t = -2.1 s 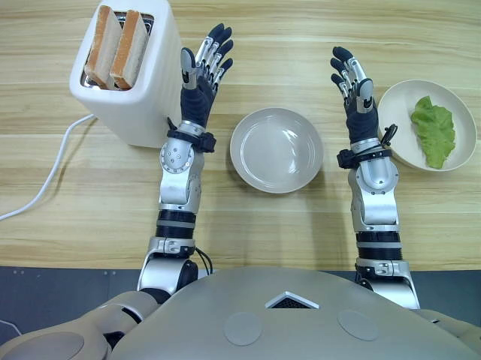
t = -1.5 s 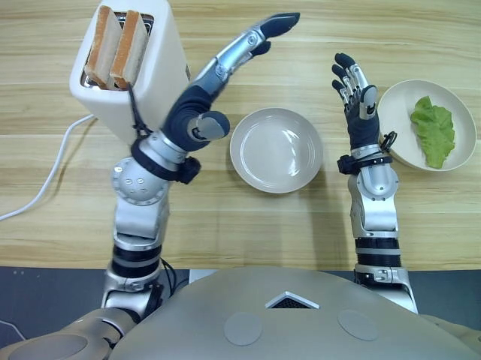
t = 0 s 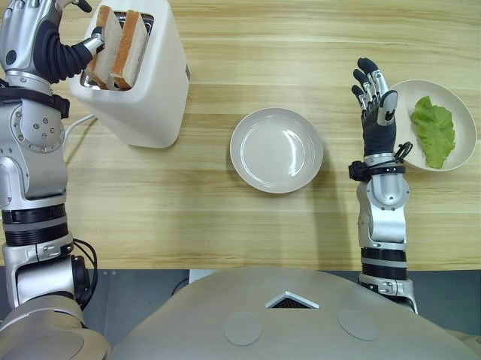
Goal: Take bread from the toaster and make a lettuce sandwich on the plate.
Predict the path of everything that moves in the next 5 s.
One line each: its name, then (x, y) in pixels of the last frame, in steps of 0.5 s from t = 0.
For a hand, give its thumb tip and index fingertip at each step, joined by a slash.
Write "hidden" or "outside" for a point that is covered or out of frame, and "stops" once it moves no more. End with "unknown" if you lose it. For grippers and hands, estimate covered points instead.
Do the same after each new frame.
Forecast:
white bread slice: (104, 49) (103, 49) (102, 48) (104, 50) (108, 51) (99, 41) (85, 26) hidden (274, 104) (272, 149) (270, 163)
green lettuce leaf: (434, 130) (434, 130) (434, 130) (434, 130) (434, 130) (434, 130) (434, 130) (434, 130) (434, 130) (432, 119) (362, 124)
glossy grey plate: (277, 150) (277, 150) (277, 150) (277, 150) (277, 150) (277, 150) (277, 150) (277, 150) (277, 150) (274, 155) (272, 159)
left robot hand: (100, 31)/(90, 10) (99, 37)/(86, 17) (97, 44)/(83, 23) (101, 52)/(86, 33) (111, 55)/(97, 39) (93, 32)/(79, 23) (65, 2)/(50, 0) outside (270, 77)/(270, 65) (274, 129)/(274, 118) (273, 89)/(282, 79)
right robot hand: (394, 92)/(360, 59) (396, 95)/(363, 63) (399, 98)/(366, 66) (400, 100)/(368, 67) (399, 99)/(368, 65) (395, 99)/(366, 66) (405, 103)/(408, 67) (420, 121)/(462, 88) (423, 136)/(446, 118) (426, 126)/(437, 109) (364, 130)/(363, 113)

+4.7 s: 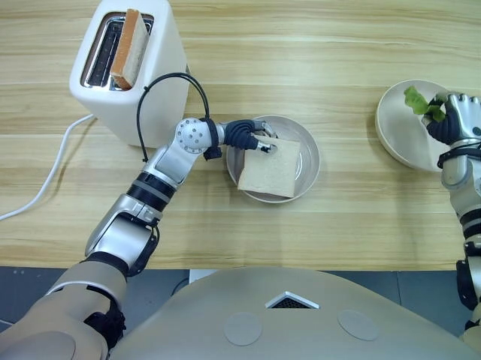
white bread slice: (270, 166) (271, 160) (278, 152) (284, 146) stops
white bread slice: (131, 50) (131, 50) (131, 50) (131, 50) (131, 50) (131, 50) (128, 48) (125, 45) (117, 32) (174, 30) (283, 106)
green lettuce leaf: (430, 112) (316, 133) (274, 140) (277, 139) stops
glossy grey plate: (273, 159) (271, 159) (277, 153) (284, 146) stops
left robot hand: (275, 148)/(276, 138) (271, 49)/(285, 39) (197, 4)/(192, 0) (124, 5)/(92, 0) (126, 21)/(95, 3) (134, 41)/(106, 10) (133, 40)/(109, 12) (129, 35)/(111, 13) (126, 30)/(112, 13) outside (288, 74)/(289, 64)
right robot hand: (425, 119)/(434, 102) (323, 137)/(316, 120) (279, 151)/(268, 129) (280, 156)/(277, 110) (295, 150)/(305, 74) (316, 141)/(340, 62) (327, 139)/(356, 63) (335, 138)/(369, 68) (344, 137)/(383, 72) (364, 135)/(400, 67) (370, 155)/(377, 84)

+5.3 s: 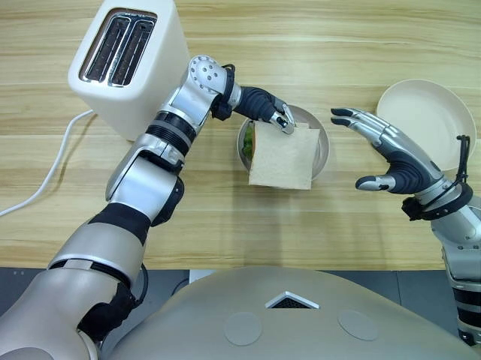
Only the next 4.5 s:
white bread slice: (284, 146) (284, 146) (284, 146) (284, 146) (291, 147) (285, 133) (275, 128) (272, 133) (276, 110) (283, 75)
white bread slice: (283, 155) (285, 146) (286, 139) (283, 138) (289, 142) (279, 128) (268, 124) (266, 128) (271, 104) (277, 69)
green lettuce leaf: (278, 139) (278, 139) (278, 139) (278, 139) (283, 144) (273, 130) (262, 126) (260, 130) (265, 106) (273, 70)
glossy grey plate: (284, 146) (284, 146) (284, 146) (284, 146) (292, 146) (285, 131) (275, 125) (272, 130) (276, 107) (283, 74)
left robot hand: (292, 130)/(294, 124) (295, 123)/(297, 116) (297, 116)/(298, 109) (293, 116)/(294, 109) (287, 125)/(285, 112) (261, 82)/(271, 63) (239, 96)/(280, 65) (247, 218)/(289, 187) (253, 183)/(257, 178) (246, 119)/(248, 110)
right robot hand: (356, 184)/(331, 120) (337, 197)/(308, 140) (328, 209)/(293, 156) (362, 217)/(310, 151) (313, 185)/(288, 133) (289, 169)/(273, 127) (317, 166)/(285, 115) (337, 188)/(300, 145) (287, 188)/(280, 184) (286, 137)/(283, 130)

